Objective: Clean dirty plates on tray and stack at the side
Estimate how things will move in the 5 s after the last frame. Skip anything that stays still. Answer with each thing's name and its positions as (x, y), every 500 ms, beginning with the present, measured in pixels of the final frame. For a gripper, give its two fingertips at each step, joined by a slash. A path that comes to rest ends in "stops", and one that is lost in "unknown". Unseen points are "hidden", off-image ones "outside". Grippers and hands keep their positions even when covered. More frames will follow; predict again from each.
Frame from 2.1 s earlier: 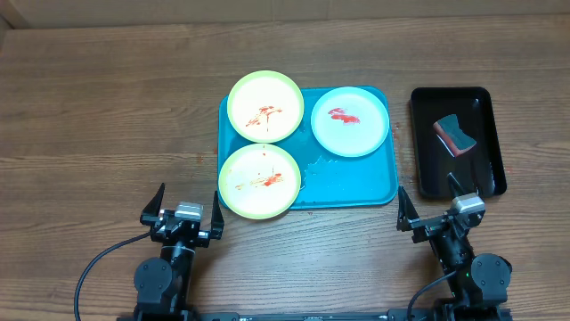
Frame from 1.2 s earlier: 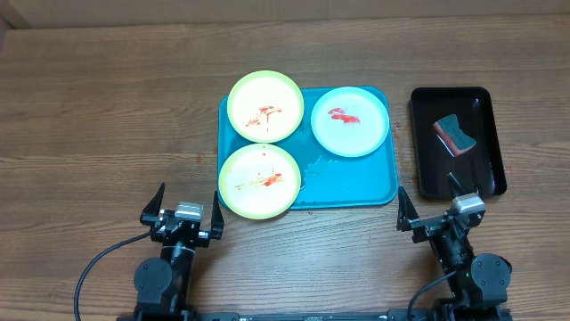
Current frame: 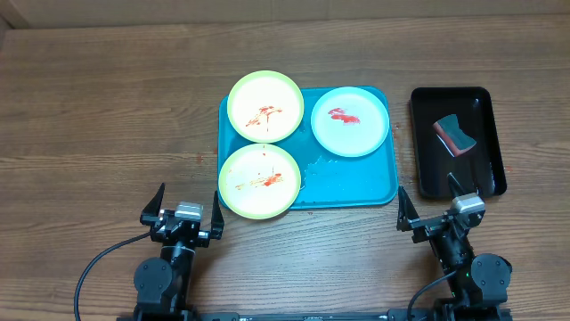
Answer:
robot's left gripper: (165, 185)/(214, 192) (165, 185)/(214, 192) (165, 185)/(214, 192) (166, 185)/(214, 191) (152, 174)/(206, 181) (159, 146)/(212, 154) (179, 129)/(226, 132) (196, 117)/(234, 116) (212, 114)/(249, 114) stops
robot's right gripper: (400, 188)/(446, 176) (400, 188)/(446, 176) (400, 188)/(446, 176) (401, 186)/(448, 174) (417, 167)/(470, 153) (415, 129)/(467, 123) (423, 111)/(472, 113) (423, 114)/(460, 119) (450, 119)/(484, 124) (447, 123)/(473, 123) (445, 127)/(467, 126)

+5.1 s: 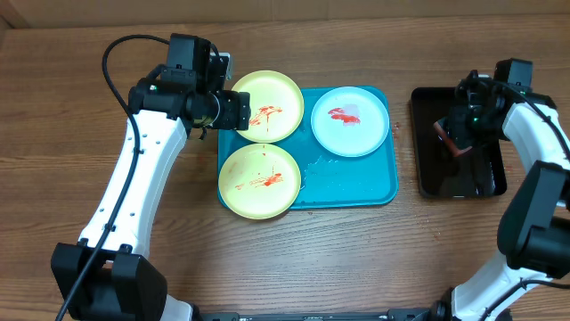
light blue plate: (350, 121) (350, 121) (350, 121) (350, 121) (350, 121) (350, 121) (350, 121) (350, 121) (350, 121) (350, 124) (347, 134)
pink and green sponge: (454, 135) (454, 135) (454, 136) (454, 139) (454, 143) (452, 138) (450, 121) (446, 107) (439, 106) (426, 107) (393, 109)
robot's left gripper: (211, 112)/(248, 113) (211, 112)/(248, 112) (211, 112)/(248, 112) (211, 112)/(248, 112) (214, 114)/(247, 113) (217, 111)/(247, 108) (228, 109)/(257, 104) (299, 115)/(314, 109) (311, 138)/(319, 133) (314, 135)/(314, 135) (308, 141)/(309, 141)
robot's right gripper: (443, 129)/(466, 129) (448, 132)/(473, 133) (441, 137)/(464, 137) (450, 134)/(460, 136) (453, 140)/(454, 140) (456, 143)/(456, 143) (459, 115)/(459, 115) (444, 108)/(444, 108) (433, 107)/(433, 107) (428, 107)/(428, 107) (393, 110)/(393, 110)

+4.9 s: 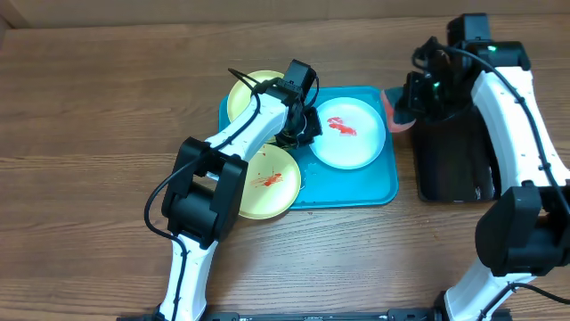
light blue plate: (347, 133) (346, 136) (345, 137) (344, 138) (347, 138) (352, 145) (349, 142) (348, 136) (353, 142) stops
pink and green sponge: (397, 110) (378, 108) (354, 126) (338, 133) (337, 133) (361, 143) (354, 147) (349, 142) (355, 141) (353, 133) (374, 141)
robot's right gripper: (397, 110)/(397, 110) (376, 108)/(376, 108) (352, 127)/(352, 127) (332, 134)/(332, 134) (339, 135)/(339, 135) (368, 147)/(369, 147) (345, 155)/(345, 155) (350, 131)/(350, 131) (357, 147)/(357, 147) (354, 131)/(354, 131) (380, 142)/(380, 142)

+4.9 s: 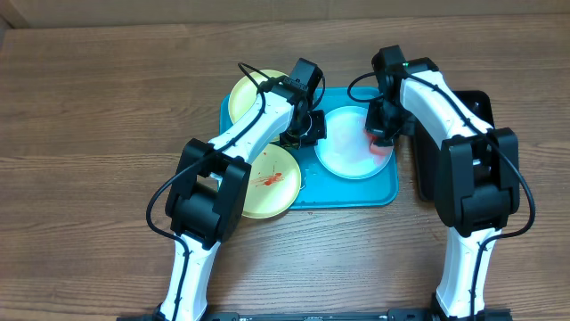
light blue plate: (354, 143) (351, 144) (353, 143) (355, 147) (355, 147) (355, 147) (357, 146) (359, 143) (361, 141) (346, 125) (332, 110)
pink and green sponge: (379, 139) (353, 149) (348, 134) (371, 143) (374, 146) (374, 146) (375, 146) (365, 140) (416, 106) (424, 109) (432, 111)
robot's left gripper: (314, 142)/(314, 142) (313, 142)/(313, 142) (314, 141)/(314, 141) (316, 143)/(316, 143) (313, 142)/(320, 141) (316, 144)/(322, 143) (320, 145)/(320, 145) (322, 141)/(322, 141) (324, 137)/(324, 137) (305, 106)/(305, 106) (285, 96)/(285, 96)
robot's right gripper: (384, 138)/(384, 139) (348, 151)/(348, 151) (343, 132)/(343, 132) (375, 144)/(375, 144) (377, 145)/(377, 145) (377, 145)/(377, 145) (377, 145)/(377, 145) (367, 138)/(367, 138) (419, 108)/(419, 108) (434, 110)/(434, 110) (437, 115)/(437, 115)

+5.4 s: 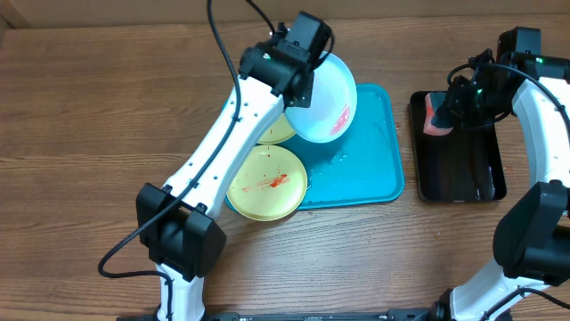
light blue plate: (321, 97) (326, 101) (329, 100) (331, 100) (329, 93) (328, 91) (311, 93) (259, 99) (191, 112) (182, 140) (178, 149)
robot's left gripper: (281, 88)/(281, 88) (291, 92)/(292, 92) (301, 92)/(301, 92) (308, 92)/(308, 92) (303, 86)/(303, 86) (303, 86)/(303, 86) (306, 106)/(306, 106) (205, 100)/(205, 100) (147, 124)/(147, 124) (149, 163)/(149, 162) (135, 176)/(150, 165)

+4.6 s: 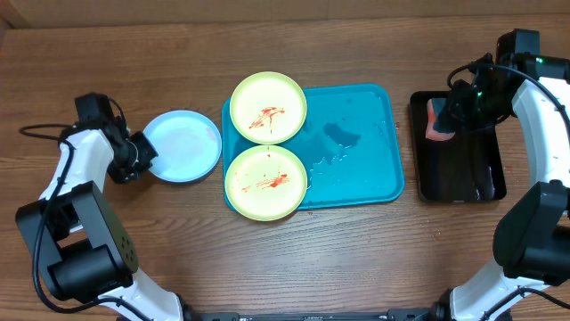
yellow-green plate: (266, 183) (266, 183) (266, 183) (266, 183) (266, 183) (283, 171) (299, 181) (341, 161) (350, 158) (358, 155) (360, 161)
pink and green sponge: (441, 119) (441, 119) (441, 119) (441, 120) (441, 121) (441, 121) (441, 121) (438, 119) (404, 137) (370, 155) (349, 167)
robot's left gripper: (148, 165)/(148, 165) (136, 178)/(152, 168) (186, 138)/(208, 134) (230, 142)/(250, 144) (234, 152)/(245, 156) (248, 160)/(248, 160) (267, 161)/(267, 161) (305, 146)/(305, 146) (312, 148)/(312, 148) (319, 148)/(319, 148) (323, 149)/(323, 149)
robot's right gripper: (440, 120)/(440, 120) (441, 120)/(441, 120) (441, 120)/(441, 120) (441, 120)/(441, 120) (441, 122)/(441, 122) (440, 122)/(440, 122) (440, 122)/(440, 122) (437, 119)/(437, 119) (384, 134)/(384, 134) (370, 156)/(370, 156) (347, 173)/(347, 173)

